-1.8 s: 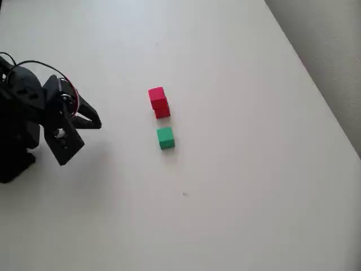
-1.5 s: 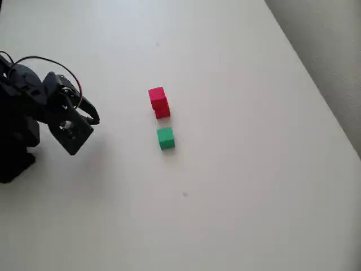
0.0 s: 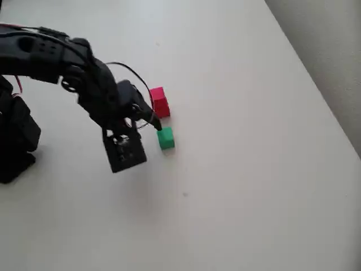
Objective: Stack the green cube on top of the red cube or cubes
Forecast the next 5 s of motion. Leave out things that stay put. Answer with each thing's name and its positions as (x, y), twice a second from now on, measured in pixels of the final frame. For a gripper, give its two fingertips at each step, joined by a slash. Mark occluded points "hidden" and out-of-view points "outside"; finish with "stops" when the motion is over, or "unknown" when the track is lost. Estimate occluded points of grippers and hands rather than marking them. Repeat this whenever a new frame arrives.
green cube: (166, 138) (168, 139) (166, 139) (164, 134) (159, 123) (154, 111) (152, 98) (151, 88) (151, 85) (154, 87) (154, 88)
black robot gripper: (160, 130)/(139, 137) (174, 130)/(149, 138) (175, 134)/(153, 140) (173, 133)/(155, 138) (167, 122)/(150, 126) (163, 109)/(146, 115) (161, 96)/(145, 102) (160, 85)/(143, 92) (160, 81)/(143, 89) (162, 84)/(146, 91) (165, 83)/(146, 91)

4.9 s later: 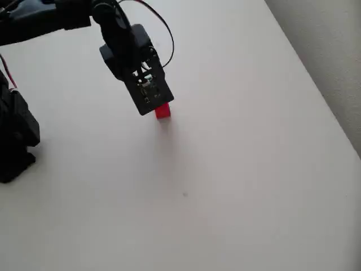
black robot gripper: (162, 85)/(146, 91) (175, 77)/(146, 91) (155, 49)/(127, 67) (120, 57)/(108, 67) (104, 93)/(102, 97) (102, 116)/(101, 120) (99, 124)/(98, 127) stops

